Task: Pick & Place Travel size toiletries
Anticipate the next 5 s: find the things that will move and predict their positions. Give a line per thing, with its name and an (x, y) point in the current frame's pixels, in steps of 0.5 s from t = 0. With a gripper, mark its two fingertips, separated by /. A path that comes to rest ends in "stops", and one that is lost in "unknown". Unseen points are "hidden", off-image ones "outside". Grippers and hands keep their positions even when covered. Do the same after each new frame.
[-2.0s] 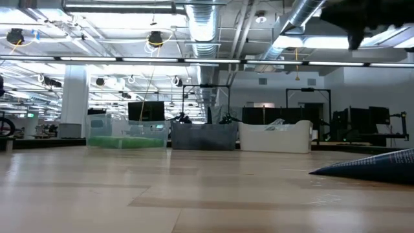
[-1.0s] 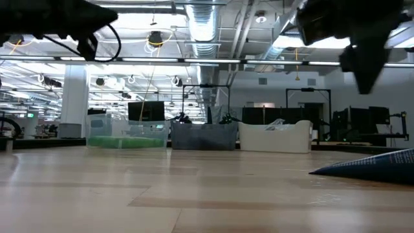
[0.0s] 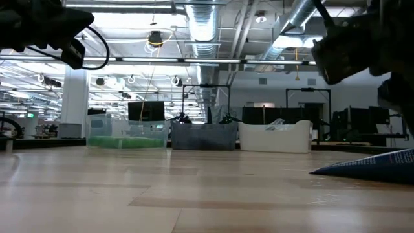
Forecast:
dark blue toiletry tube with white text: (387, 166) (387, 166) (312, 127) (255, 109) (222, 111) (202, 122) (201, 144) stops
robot's right gripper: outside outside (349, 147)/(352, 152) (229, 90)/(234, 94) (213, 105)/(216, 105) (209, 121)/(211, 120) (219, 92)/(225, 96) (255, 60)/(257, 69) outside/(397, 69) outside outside

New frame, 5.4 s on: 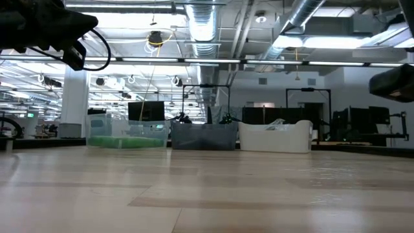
dark gray toiletry tube: hidden hidden hidden (348, 90) (238, 71) (201, 80) (215, 107) (215, 126) (215, 138) stops
robot's right gripper: outside outside outside (293, 66)/(280, 79) (181, 38)/(182, 46) (191, 61)/(192, 62) (202, 97)/(202, 97) (202, 112)/(203, 111) (201, 68)/(203, 76) outside outside

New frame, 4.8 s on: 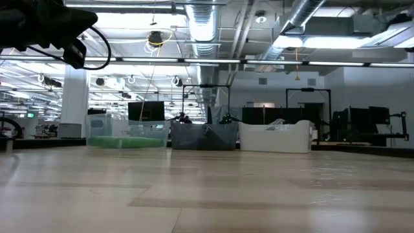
robot's left gripper: (97, 18)/(97, 18) (100, 14)/(100, 14) (106, 13)/(106, 13) (110, 34)/(110, 34) stops
robot's right gripper: outside (320, 19)/(320, 19) (318, 53)/(318, 53) (316, 66)/(316, 66) (313, 80)/(313, 80) stops

